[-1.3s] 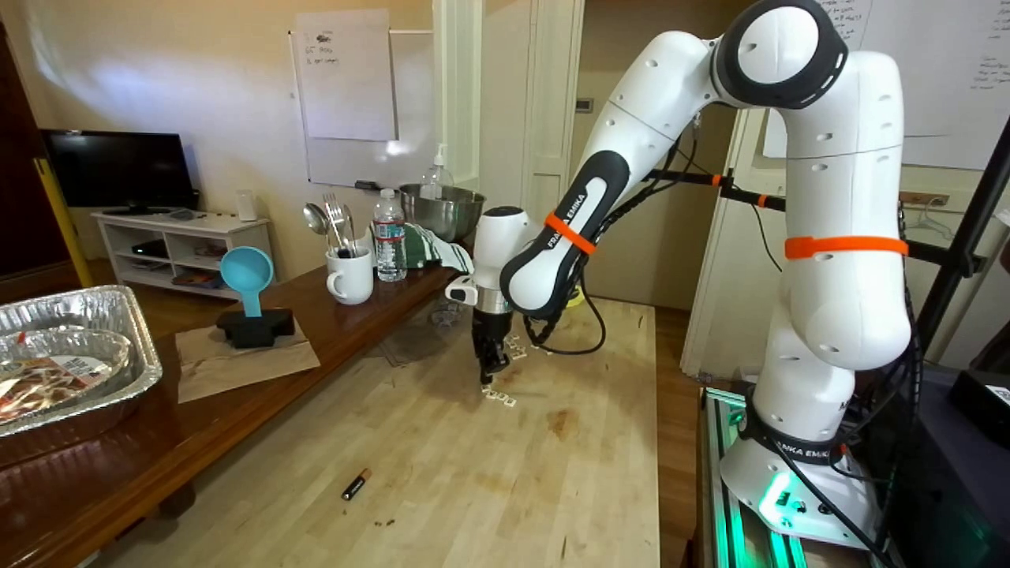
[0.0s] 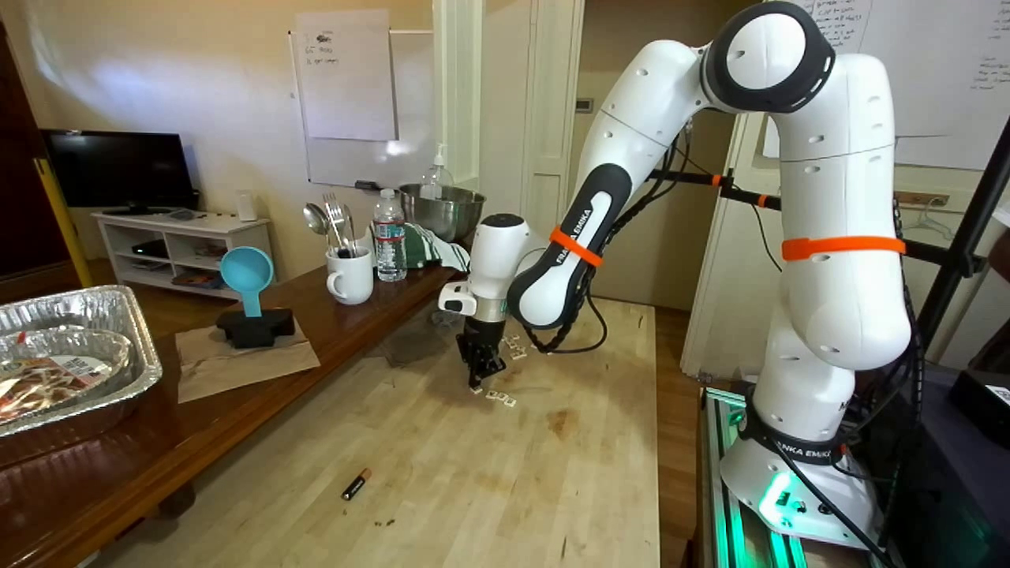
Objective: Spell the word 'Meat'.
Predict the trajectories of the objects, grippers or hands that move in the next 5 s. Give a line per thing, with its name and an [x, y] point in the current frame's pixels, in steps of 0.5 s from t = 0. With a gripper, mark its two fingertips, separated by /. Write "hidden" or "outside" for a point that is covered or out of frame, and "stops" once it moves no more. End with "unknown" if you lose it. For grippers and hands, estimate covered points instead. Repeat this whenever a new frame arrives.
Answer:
gripper: [474, 384]/[474, 385] [472, 386]/[472, 387] [473, 387]/[473, 387] [478, 388]/[479, 389] [483, 389]/[483, 389] [483, 388]/[483, 388] [481, 381]/[481, 381] [485, 373]/[492, 377] [485, 364]/[514, 376] [488, 356]/[525, 370] [497, 354]/[536, 367]

